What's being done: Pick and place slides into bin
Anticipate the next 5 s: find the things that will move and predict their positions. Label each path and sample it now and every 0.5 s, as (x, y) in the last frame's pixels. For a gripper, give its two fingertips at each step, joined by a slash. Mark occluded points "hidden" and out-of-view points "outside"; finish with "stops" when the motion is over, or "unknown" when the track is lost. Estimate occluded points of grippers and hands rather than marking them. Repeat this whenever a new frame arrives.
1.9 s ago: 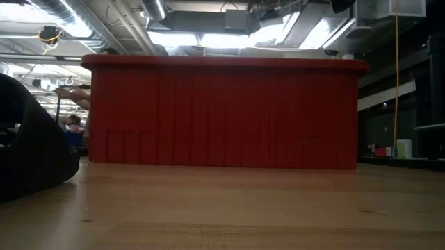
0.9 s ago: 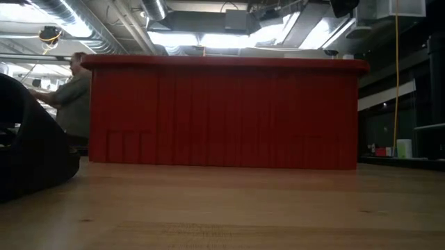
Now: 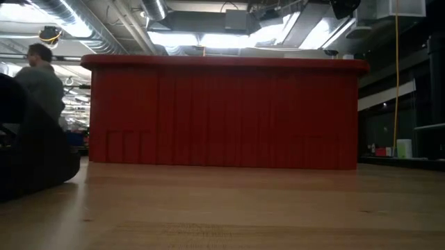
black slide sandal: (25, 140) (33, 141) (37, 107) (66, 56) (136, 18) (188, 2) (181, 6) (167, 18) (169, 26) (167, 37) (165, 51)
robot's left gripper: outside (4, 97)/outside (14, 71)/(13, 71) outside outside outside outside (168, 9)/(168, 10) (188, 45)/(188, 45) (175, 66)/(175, 66) (175, 80)/(175, 80)
robot's right gripper: outside outside outside outside outside outside outside (261, 9)/(261, 9) (300, 1)/(300, 1) (311, 13)/(311, 13) (315, 22)/(315, 22)

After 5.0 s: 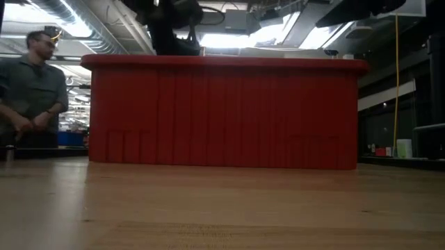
black slide sandal: (165, 51) (161, 65) (158, 72) hidden hidden hidden hidden hidden hidden hidden hidden
robot's left gripper: (175, 80)/(175, 80) (176, 91)/(176, 91) (177, 93)/(177, 93) (171, 103)/(171, 103) (173, 116)/(173, 116) (175, 118)/(175, 118) (177, 119)/(178, 120) (179, 120)/(179, 122) (178, 119)/(180, 125) (183, 77)/(185, 82) (160, 13)/(162, 14)
robot's right gripper: (315, 22)/(315, 22) (316, 24)/(316, 24) (316, 24)/(316, 24) (312, 22)/(312, 22) (310, 28)/(310, 28) (310, 27)/(310, 27) (310, 27)/(310, 27) (310, 27)/(310, 27) (308, 31)/(308, 32) (307, 30)/(307, 30) (294, 45)/(294, 45)

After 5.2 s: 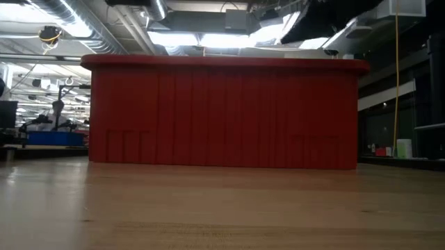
robot's left gripper: (151, 5)/(151, 5) (135, 18)/(135, 18) (117, 31)/(117, 31) (117, 40)/(117, 40) (115, 33)/(115, 33) stops
robot's right gripper: (280, 40)/(281, 41) (273, 23)/(273, 23) (275, 19)/(275, 19) (273, 23)/(273, 23) (273, 22)/(273, 23) (273, 22)/(273, 22) (280, 9)/(280, 9) outside (364, 11)/(362, 12) (370, 33)/(368, 34) (355, 45)/(354, 45)

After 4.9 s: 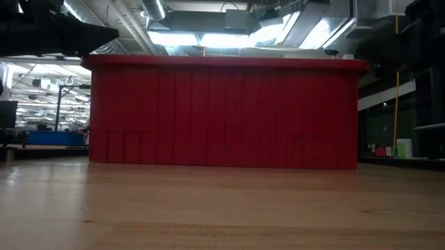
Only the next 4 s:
robot's right gripper: (356, 43)/(355, 44) (355, 49)/(354, 49) (355, 48)/(354, 49) (353, 63)/(352, 64) (358, 44)/(357, 45) stops

